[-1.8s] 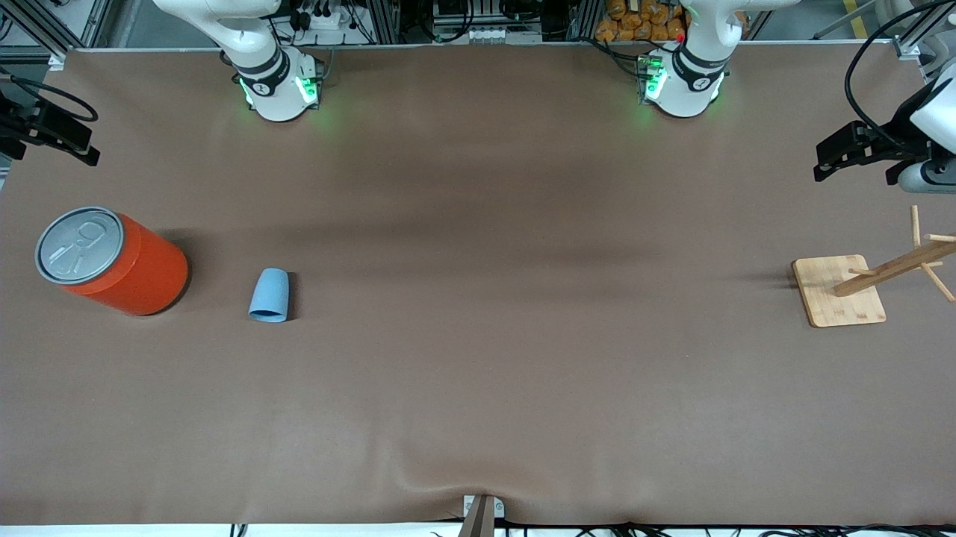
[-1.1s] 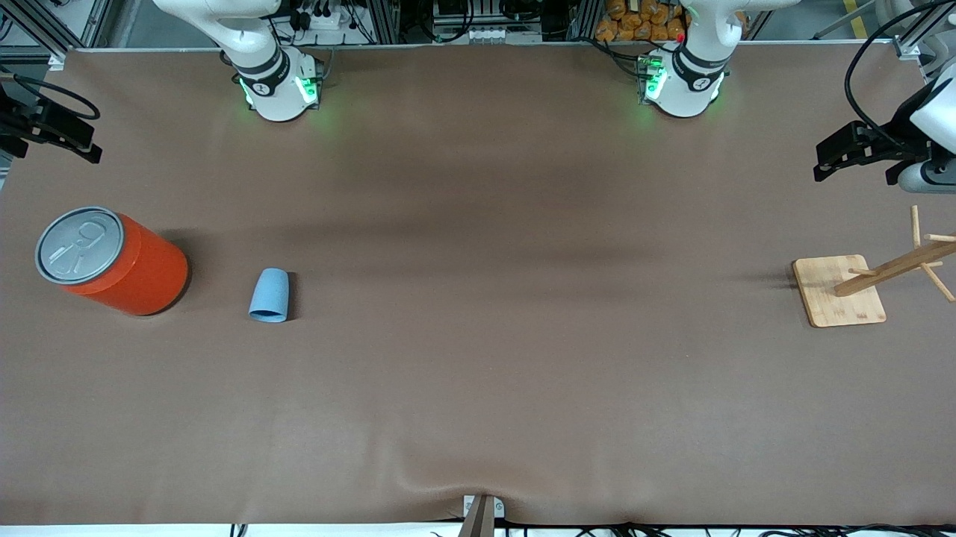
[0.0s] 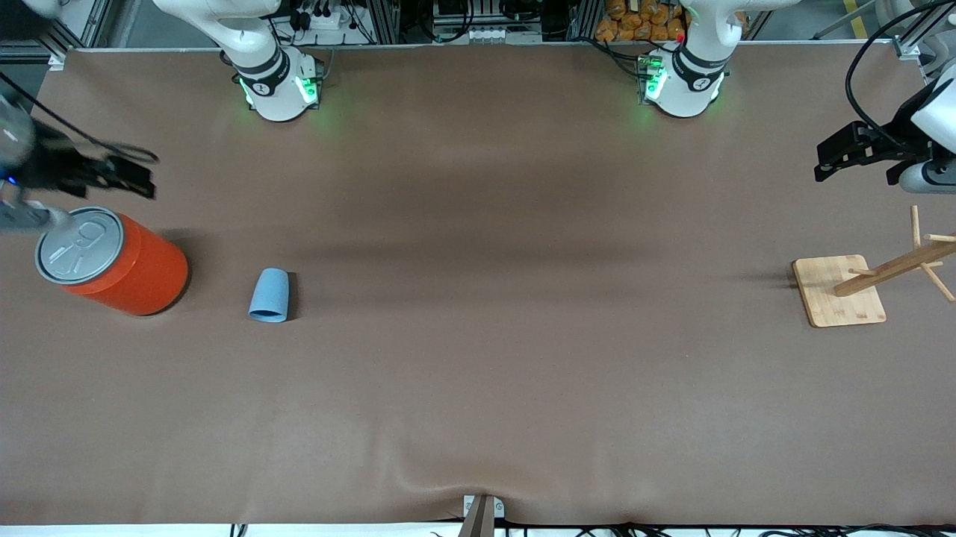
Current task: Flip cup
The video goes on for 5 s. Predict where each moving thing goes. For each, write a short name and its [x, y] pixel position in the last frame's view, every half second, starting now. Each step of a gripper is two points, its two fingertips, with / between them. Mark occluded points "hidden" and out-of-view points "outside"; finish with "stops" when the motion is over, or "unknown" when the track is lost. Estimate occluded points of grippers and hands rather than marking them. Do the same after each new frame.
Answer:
light blue cup: [270, 295] [270, 295] [270, 295] [270, 295] [270, 295] [273, 295] [311, 298] [400, 296] [479, 280] [506, 263] [515, 262]
robot's right gripper: [88, 191]/[151, 192] [168, 263]/[218, 262] [219, 281]/[262, 280] [234, 290]/[274, 289] [241, 297]/[280, 295] [254, 301]/[285, 299] [285, 307]/[318, 295] [385, 316]/[410, 288] [475, 297]/[483, 264] [515, 277]/[512, 248] [523, 274]/[520, 246]

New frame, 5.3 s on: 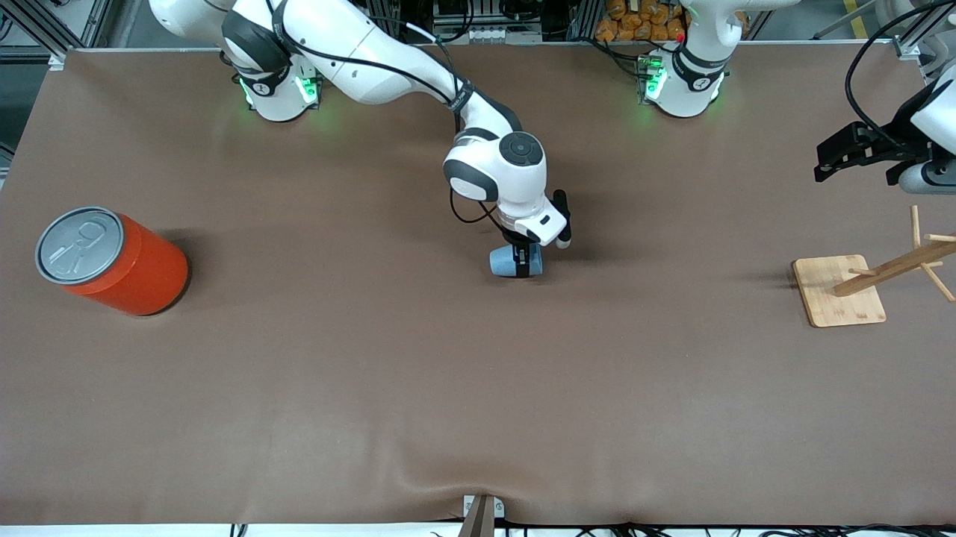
robot's left gripper: [819, 177]/[886, 179] [819, 177]/[886, 179] [818, 176]/[885, 179] [817, 177]/[883, 179] [804, 181]/[868, 186] stops
robot's right gripper: [521, 276]/[519, 248] [520, 276]/[517, 249] [519, 280]/[517, 247] [519, 280]/[517, 247] [516, 275]/[514, 241] [510, 259]/[510, 222] [437, 304]/[452, 263] [288, 371]/[323, 331] [182, 345]/[238, 317] [121, 259]/[178, 263] [86, 203]/[143, 216]

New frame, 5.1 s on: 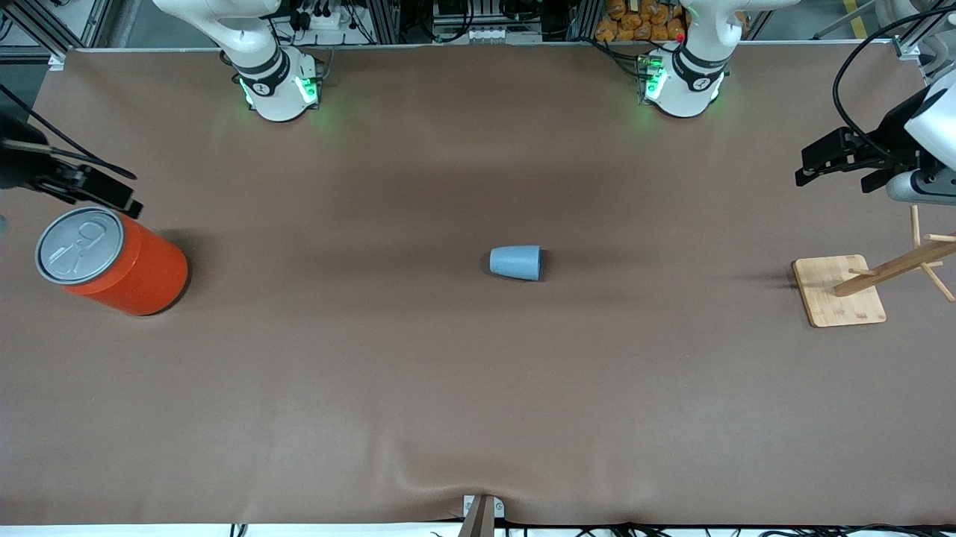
light blue cup: [515, 263] [515, 263] [515, 263] [515, 263] [515, 263] [515, 263] [515, 263] [516, 260] [517, 257] [550, 276] [618, 308]
robot's left gripper: [799, 181]/[860, 186] [796, 180]/[856, 186] [791, 179]/[851, 186] [792, 183]/[851, 189] [745, 228]/[792, 229] [612, 245]/[650, 247] [539, 256]/[574, 256] [512, 268]/[542, 262] [502, 263]/[519, 260] [525, 275]/[532, 274] [593, 310]/[596, 310]
robot's right gripper: [79, 199]/[136, 212] [43, 194]/[101, 205] [47, 190]/[107, 201] [57, 173]/[119, 182] [57, 173]/[122, 183] [60, 175]/[123, 183] [59, 175]/[121, 184] [60, 175]/[122, 184] [63, 174]/[124, 183] stops

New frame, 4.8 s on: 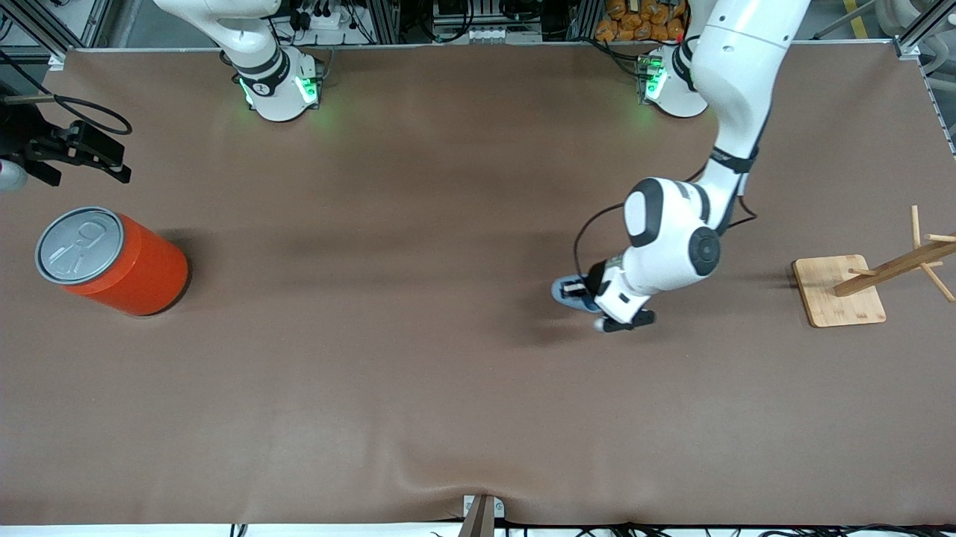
light blue cup: [577, 292] [693, 334] [744, 335] [711, 309] stops
robot's left gripper: [562, 294]/[565, 294] [675, 337]/[678, 336] [727, 339]/[731, 339] [690, 312]/[693, 311] [694, 307]/[715, 303] [730, 294]/[778, 287] [804, 263]/[859, 262] [797, 235]/[856, 235] [801, 191]/[866, 193] [804, 162]/[871, 170] [809, 161]/[877, 167]

